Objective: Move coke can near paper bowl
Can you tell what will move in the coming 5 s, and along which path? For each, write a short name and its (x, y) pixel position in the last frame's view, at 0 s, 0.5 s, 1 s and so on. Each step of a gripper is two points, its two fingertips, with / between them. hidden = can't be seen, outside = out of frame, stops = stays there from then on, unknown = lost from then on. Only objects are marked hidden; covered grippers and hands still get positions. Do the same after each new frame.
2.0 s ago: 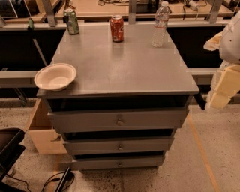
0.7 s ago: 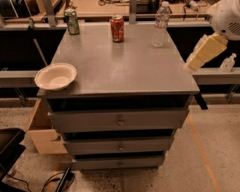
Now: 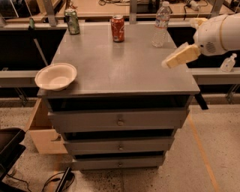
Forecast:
robot gripper: (164, 65)/(191, 22) (152, 59)/(185, 17) (147, 56)/(182, 15) (139, 53)/(174, 17) (120, 48)/(156, 25) (111, 45)/(143, 30) (108, 42)/(139, 29) (109, 37)/(140, 22) (110, 33)/(141, 16) (107, 30)/(136, 16) (105, 29)/(134, 17)

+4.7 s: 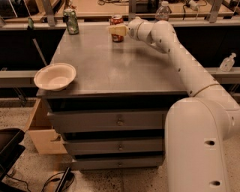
red coke can: (117, 28) (117, 28) (117, 28) (116, 29) (115, 29) (115, 28) (116, 24) (122, 20) (131, 15) (136, 16) (128, 32)
robot gripper: (107, 29)/(136, 17) (104, 29)/(133, 17) (105, 26)/(126, 17) (106, 24)/(119, 18) (106, 24)/(117, 18) (106, 23)/(117, 17) (107, 20)/(118, 14) (112, 15)/(123, 8) (121, 10)/(134, 4) (125, 11)/(138, 5) (117, 28)/(131, 18)

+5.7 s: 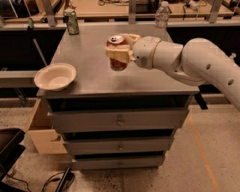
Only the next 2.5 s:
red coke can: (117, 52) (108, 59) (98, 66) (96, 67) (93, 69) (92, 69)
robot gripper: (106, 51)/(121, 36) (96, 57)/(112, 43) (86, 63)/(101, 50) (84, 65)/(98, 51) (81, 66)/(96, 52) (79, 66)/(94, 53)

